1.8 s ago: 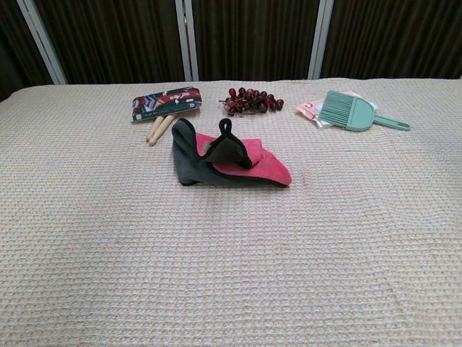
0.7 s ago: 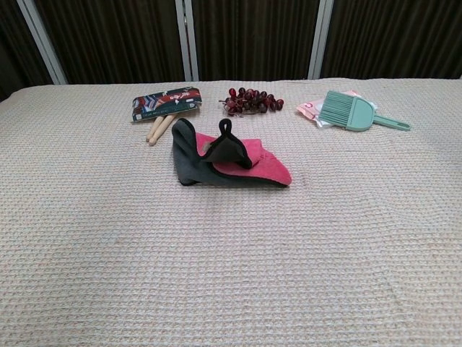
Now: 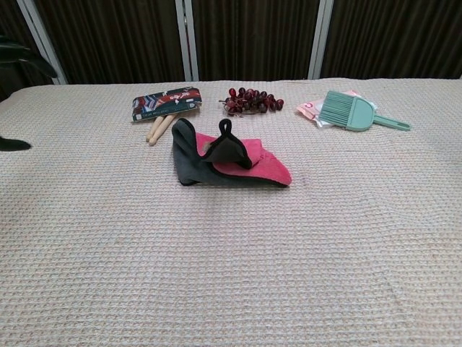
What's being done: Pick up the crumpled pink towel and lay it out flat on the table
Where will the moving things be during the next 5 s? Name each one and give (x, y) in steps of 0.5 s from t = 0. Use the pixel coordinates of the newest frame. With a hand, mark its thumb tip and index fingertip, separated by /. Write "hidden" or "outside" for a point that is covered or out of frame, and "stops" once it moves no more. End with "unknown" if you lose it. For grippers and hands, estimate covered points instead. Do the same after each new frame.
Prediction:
pink and grey towel: (225, 159) (225, 159) (225, 159) (225, 159) (225, 160) (227, 144) (269, 108) (317, 65) (306, 46) (318, 64) (335, 77)
left robot hand: (31, 146)/(57, 77) (173, 145)/(182, 113) (227, 154)/(230, 130) (230, 154)/(232, 134) (227, 153)/(227, 143) (242, 96)/(249, 92) outside outside outside outside outside

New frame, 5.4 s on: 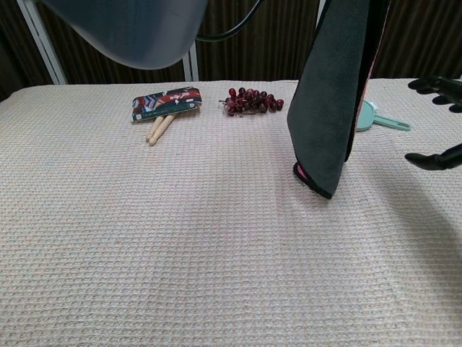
pink and grey towel: (335, 80) (329, 79) (321, 77) (316, 75) (309, 75) (290, 76) (281, 73) (281, 70) (283, 73) (269, 64) (270, 58)
right robot hand: (405, 156)/(408, 85) (366, 150)/(374, 83) (346, 141)/(357, 78) (345, 134)/(357, 80) (349, 115)/(356, 85) (373, 85)/(371, 81) (377, 84)/(374, 78) (361, 105)/(354, 84) (353, 116)/(349, 81) (359, 115)/(356, 80) (363, 117)/(360, 82)

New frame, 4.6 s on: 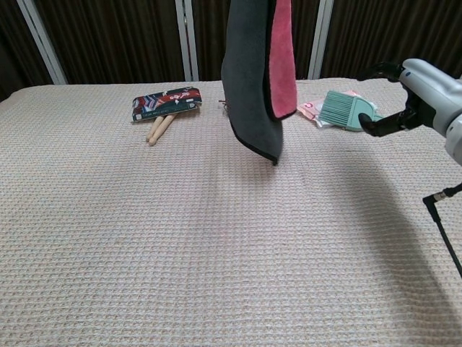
pink and grey towel: (259, 59) (273, 58) (307, 94) (299, 94) (298, 94) (319, 95) (323, 97) (326, 96) (326, 95) (325, 92) (327, 90)
right robot hand: (361, 114)/(357, 80) (363, 117)/(360, 82) (373, 120)/(369, 85) (362, 131)/(359, 92) (351, 141)/(350, 99) (340, 149)/(341, 106) (326, 157)/(334, 112) (319, 162)/(335, 115) (322, 153)/(342, 108) (338, 136)/(352, 107) (362, 125)/(368, 109)

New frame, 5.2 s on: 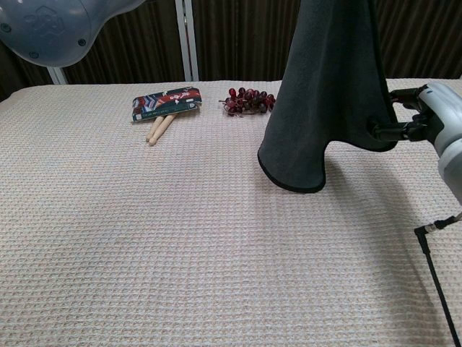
pink and grey towel: (328, 90) (328, 91) (319, 87) (308, 75) (303, 65) (298, 84) (295, 142) (291, 186) (288, 216) (288, 232) (289, 233)
left robot hand: outside outside outside outside outside (198, 43)/(199, 35) (180, 119)/(180, 111) (167, 194)/(165, 187) (137, 261)/(167, 202) (78, 247)/(116, 164) (13, 226)/(51, 135)
right robot hand: (371, 121)/(375, 109) (375, 130)/(377, 121) (390, 101)/(390, 91) (395, 29)/(396, 20) outside (398, 66)/(397, 54) (403, 118)/(396, 103) (409, 182)/(394, 167) (394, 256)/(381, 180) (423, 264)/(409, 165) (461, 260)/(451, 160)

